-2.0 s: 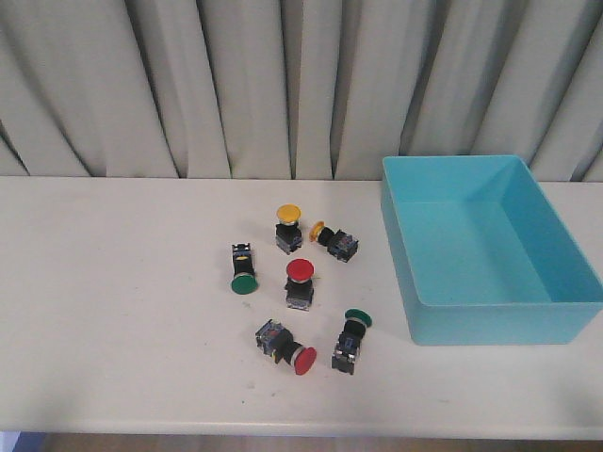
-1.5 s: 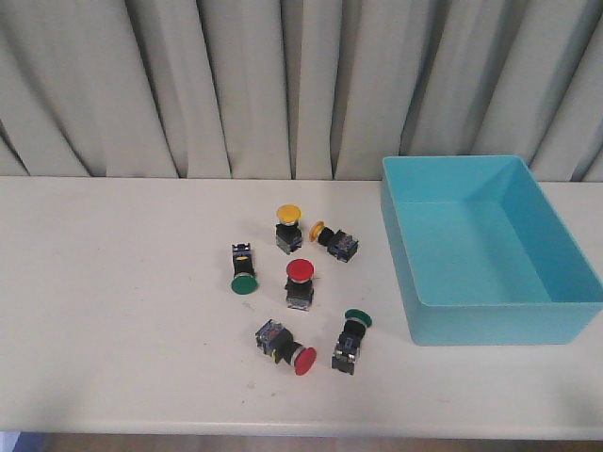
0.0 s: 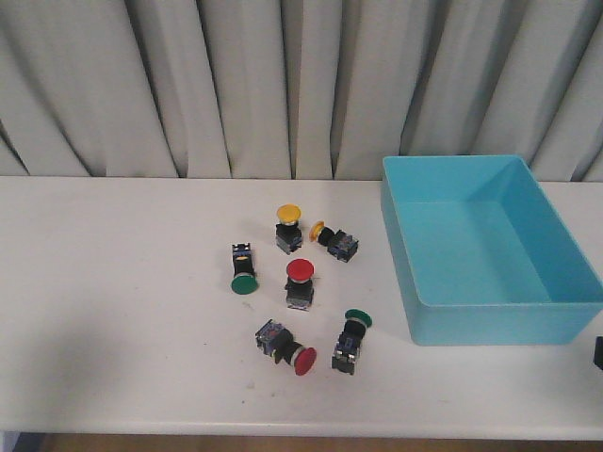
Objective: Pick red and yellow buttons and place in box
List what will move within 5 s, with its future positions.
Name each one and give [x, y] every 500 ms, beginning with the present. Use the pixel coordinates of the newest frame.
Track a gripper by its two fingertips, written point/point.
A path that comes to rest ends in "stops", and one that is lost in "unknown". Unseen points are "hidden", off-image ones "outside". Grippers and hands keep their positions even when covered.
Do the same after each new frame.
red push button: [300, 284] [300, 284] [300, 284] [300, 284] [300, 284] [300, 284] [300, 284] [300, 284] [273, 246] [193, 268] [250, 327]
robot's left gripper: outside outside [26, 275]/[78, 304] [196, 256]/[232, 288] [267, 252]/[301, 275] [287, 265]/[320, 283] [298, 278]/[322, 290] [298, 278]/[318, 288] [282, 218]/[305, 232] [183, 252]/[208, 268] [249, 307]/[262, 336]
robot's right gripper: outside outside outside outside outside outside outside outside outside outside [509, 370]/[554, 357]

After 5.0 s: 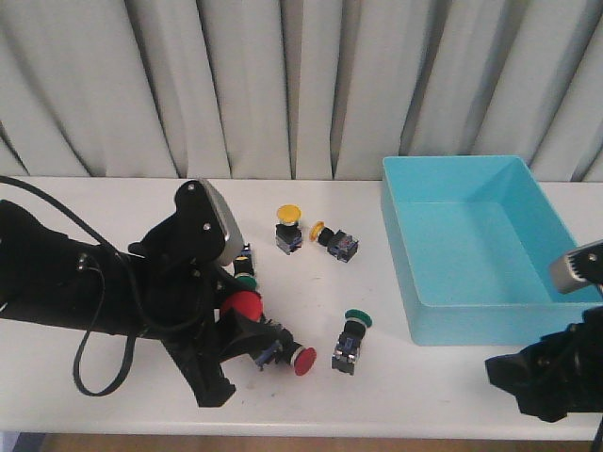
red push button: [253, 330] [310, 344] [310, 344] [310, 344] [311, 347] [321, 341] [388, 296] [507, 223] [500, 247] [485, 277] [481, 277]
robot's left gripper: [253, 308]/[266, 337] [325, 321]/[326, 362] [327, 319]/[326, 362] [328, 322]/[327, 365] [328, 324]/[327, 367] [328, 314]/[327, 377] [277, 284]/[290, 342] [244, 262]/[270, 307] stops
robot's right gripper: [504, 372]/[547, 357] [412, 379]/[423, 334] [372, 376]/[373, 323] [325, 388]/[320, 336] [320, 383]/[316, 345] [321, 383]/[317, 345] [383, 324]/[390, 294] [504, 250]/[532, 245] [485, 266]/[509, 264] [475, 298]/[497, 296] [476, 265]/[505, 263]

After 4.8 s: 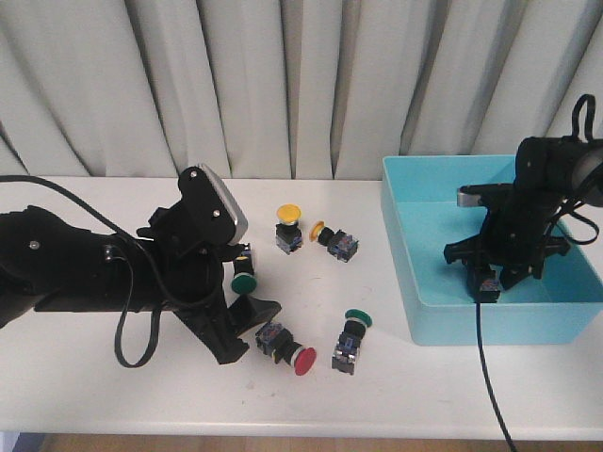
yellow push button: [288, 229] [288, 229] [288, 229] [288, 229] [288, 229] [288, 229] [288, 229] [288, 229] [288, 229] [286, 226] [275, 212]
robot's left gripper: [244, 262]/[270, 307] [244, 262]/[270, 307] [244, 263]/[270, 307] [248, 223]/[281, 246] [253, 204]/[281, 224] [275, 207]/[301, 225] [278, 218]/[302, 236] [284, 219]/[299, 231] [283, 221]/[298, 232] [282, 220]/[297, 231] [274, 183]/[291, 193]
robot's right gripper: [473, 290]/[499, 287] [473, 218]/[505, 214] [458, 290]/[492, 279] [472, 303]/[506, 291] stops

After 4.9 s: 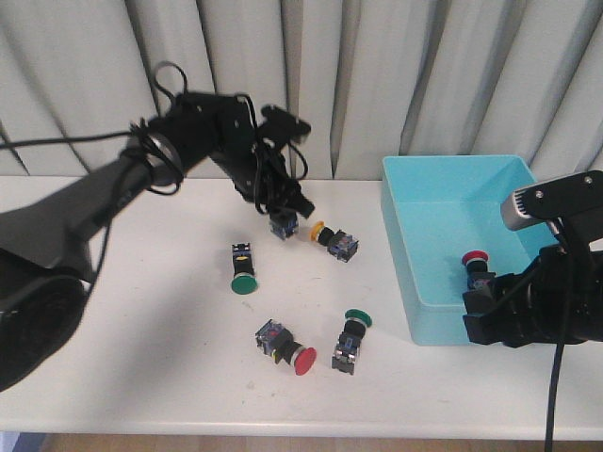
yellow push button: [282, 213] [246, 209] [210, 206] [221, 246] [258, 299] [290, 299] [295, 299] [295, 299] [295, 299] [295, 299] [343, 257]
robot's left gripper: [276, 199]/[293, 209] [257, 117]/[278, 127] [206, 152]/[231, 165] [159, 271]/[183, 287] [255, 275]/[270, 301] [292, 274]/[301, 307] [292, 274]/[301, 307] [293, 276]/[301, 309] [293, 276]/[301, 309] [293, 275]/[301, 309] [289, 264]/[304, 321]
robot's right gripper: [472, 303]/[506, 291] [472, 303]/[506, 291] [472, 303]/[506, 291] [472, 303]/[506, 291] [472, 302]/[506, 290] [442, 335]/[482, 304] [352, 337]/[354, 279] [325, 329]/[326, 275] [304, 338]/[304, 288] [306, 332]/[305, 298] [306, 330]/[306, 296]

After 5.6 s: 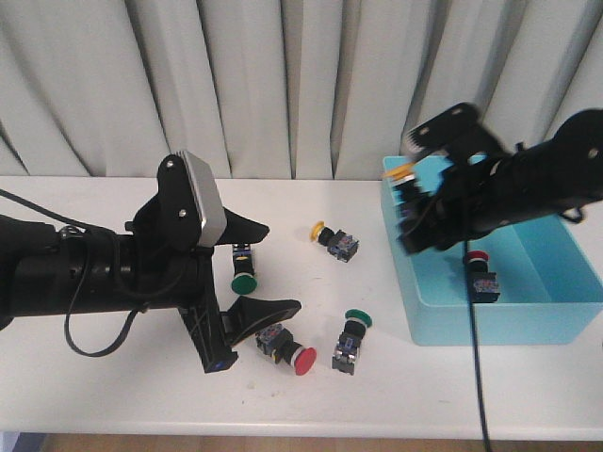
yellow push button: [408, 201] [435, 241] [456, 274] [451, 278] stops
robot's left gripper: [269, 244]/[290, 302] [269, 246]/[289, 297] [269, 247]/[289, 297] [269, 247]/[289, 297] [268, 247]/[289, 297] [269, 247]/[289, 297] [278, 270]/[279, 272] [278, 271]/[278, 271] [208, 245]/[208, 245] outside outside
robot's right gripper: [400, 233]/[420, 218] [451, 266]/[472, 262] [449, 289]/[470, 286] [449, 269]/[477, 265] [466, 253]/[496, 244] [526, 322]/[564, 310] [546, 322]/[547, 321] stops

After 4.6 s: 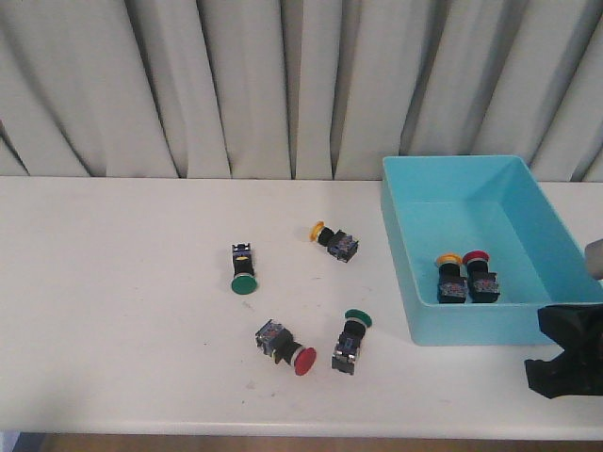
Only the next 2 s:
robot's right gripper: [546, 322]/[546, 322] [546, 322]/[546, 322] [546, 322]/[546, 322] [598, 304]/[598, 304] outside

